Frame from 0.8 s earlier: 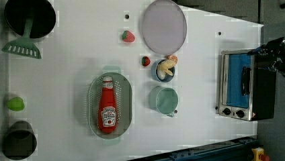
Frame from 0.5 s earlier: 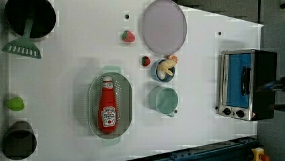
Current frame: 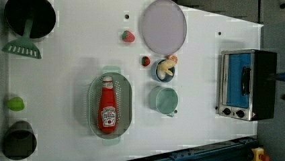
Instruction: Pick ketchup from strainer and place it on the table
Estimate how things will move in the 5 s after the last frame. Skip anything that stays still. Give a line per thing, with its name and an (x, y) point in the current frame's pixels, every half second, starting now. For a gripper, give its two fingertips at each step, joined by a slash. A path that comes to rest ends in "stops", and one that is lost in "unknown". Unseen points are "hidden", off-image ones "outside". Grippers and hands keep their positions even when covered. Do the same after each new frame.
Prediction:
red ketchup bottle: (107, 106) (107, 106) (107, 106) (107, 106) (107, 106) (107, 106) (105, 109) (110, 116) (132, 104) (165, 81) (213, 65)
black robot gripper: (266, 79)/(280, 80) (198, 94)/(214, 95) (129, 109)/(149, 110) (111, 106)/(127, 107) (103, 112)/(118, 111) (100, 109)/(114, 108) (96, 110)/(111, 110) (100, 116)/(118, 116) (121, 102)/(140, 102) (155, 78)/(172, 78) (204, 63)/(218, 64)

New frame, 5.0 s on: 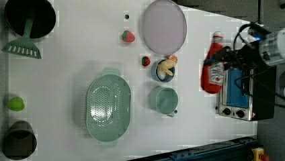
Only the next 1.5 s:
red ketchup bottle: (213, 64) (209, 71) (203, 78) (183, 84)
black robot gripper: (204, 63)/(218, 63) (200, 70)/(214, 71) (196, 78)/(209, 78) (185, 81)/(196, 85)

